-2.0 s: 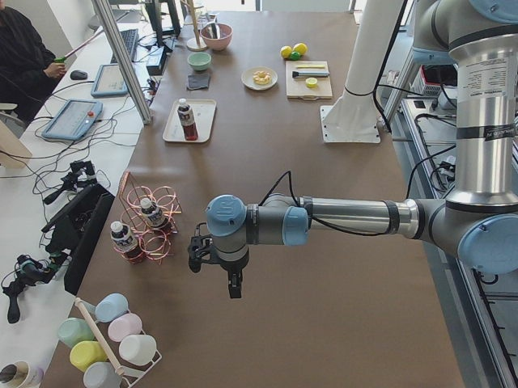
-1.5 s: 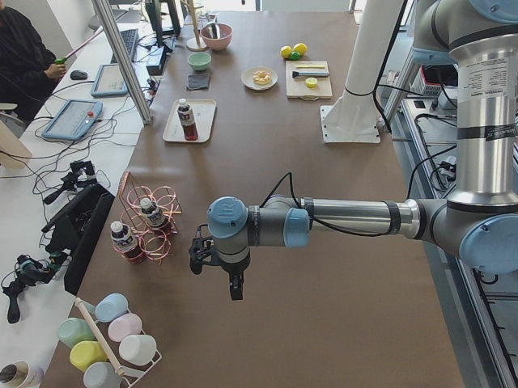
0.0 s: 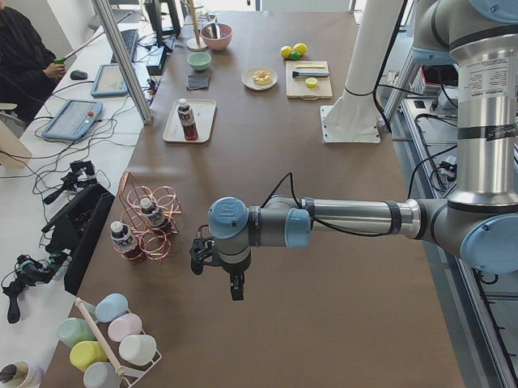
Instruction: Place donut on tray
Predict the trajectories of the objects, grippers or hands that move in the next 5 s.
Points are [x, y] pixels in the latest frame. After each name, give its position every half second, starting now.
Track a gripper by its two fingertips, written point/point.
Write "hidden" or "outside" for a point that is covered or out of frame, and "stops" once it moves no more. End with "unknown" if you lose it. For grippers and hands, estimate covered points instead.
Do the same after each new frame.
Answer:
right gripper (far arm): outside outside outside outside outside outside outside [244, 24]/[244, 21] [249, 45]/[250, 42] [254, 62]/[254, 59] [255, 66]/[255, 63]

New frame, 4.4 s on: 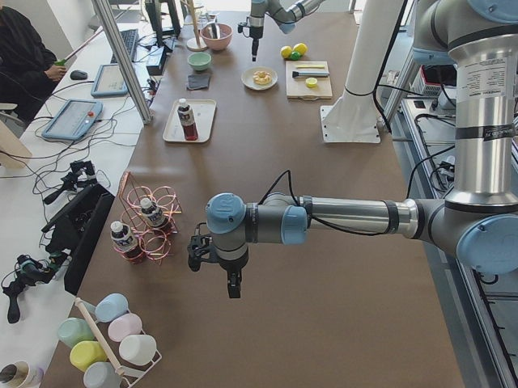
round cream plate: [259, 78] [259, 78] [259, 78] [256, 74] [252, 67] [241, 67] [228, 68] [214, 75] [201, 92] [191, 106] [190, 108]
golden donut: [261, 78] [261, 78] [261, 78] [259, 74] [256, 67] [246, 67] [233, 68] [220, 75] [207, 92] [197, 106] [197, 109]
right gripper (far arm): [253, 61]/[254, 58] [255, 65]/[255, 62] [256, 69]/[256, 66] [256, 66]/[256, 64] [254, 60]/[254, 58] [245, 60]/[245, 58] [233, 62]/[234, 60] [222, 68]/[223, 67] [212, 84]/[213, 82] [203, 96]/[206, 94] [199, 94]/[206, 92]

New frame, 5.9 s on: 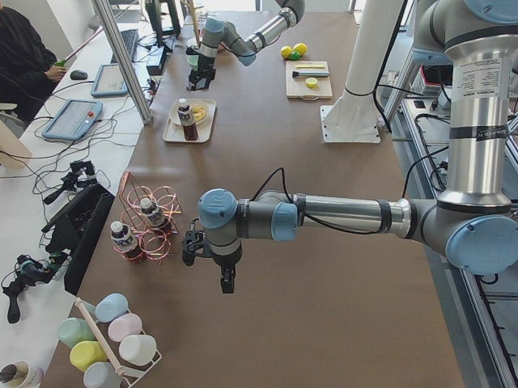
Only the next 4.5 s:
left gripper (near arm): [228, 293]/[228, 289] [230, 294]/[230, 291] [232, 295]/[232, 292] [232, 294]/[232, 291] [232, 294]/[232, 290] [237, 297]/[237, 294] [243, 303]/[243, 299] stops
right gripper (far arm): [191, 90]/[206, 88] [196, 68]/[209, 68] [199, 54]/[211, 57] outside outside outside outside outside outside outside

